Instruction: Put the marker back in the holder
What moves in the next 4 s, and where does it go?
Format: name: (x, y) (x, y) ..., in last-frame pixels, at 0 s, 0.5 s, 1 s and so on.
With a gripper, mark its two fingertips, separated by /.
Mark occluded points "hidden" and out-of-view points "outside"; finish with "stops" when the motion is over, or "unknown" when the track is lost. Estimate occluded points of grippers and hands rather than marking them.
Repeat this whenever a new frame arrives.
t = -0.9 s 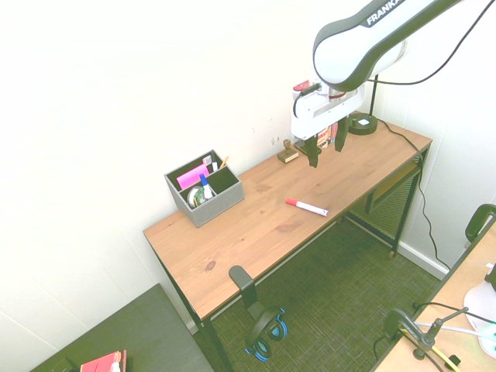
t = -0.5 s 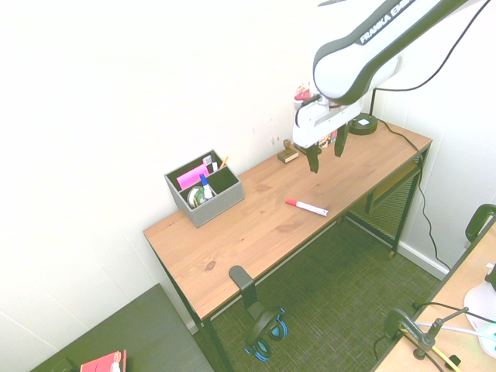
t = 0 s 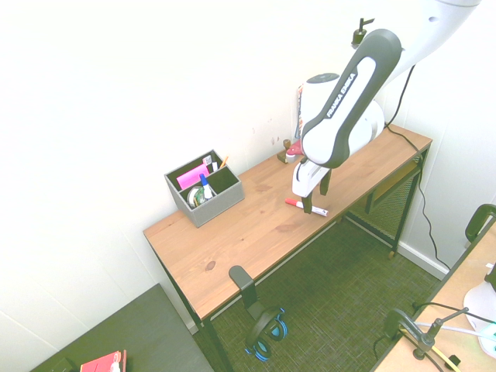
white marker with red cap: (307, 207) (307, 207) (307, 207) (307, 208) (301, 207) (277, 198) (260, 193) (246, 189) (232, 185)
robot gripper: (308, 213)/(323, 195) (306, 222)/(320, 203) (306, 220)/(316, 206) (307, 217)/(314, 208) (303, 212)/(307, 208) (279, 204)/(285, 198) (260, 197)/(267, 193) (245, 191)/(252, 190) (230, 186)/(237, 186)

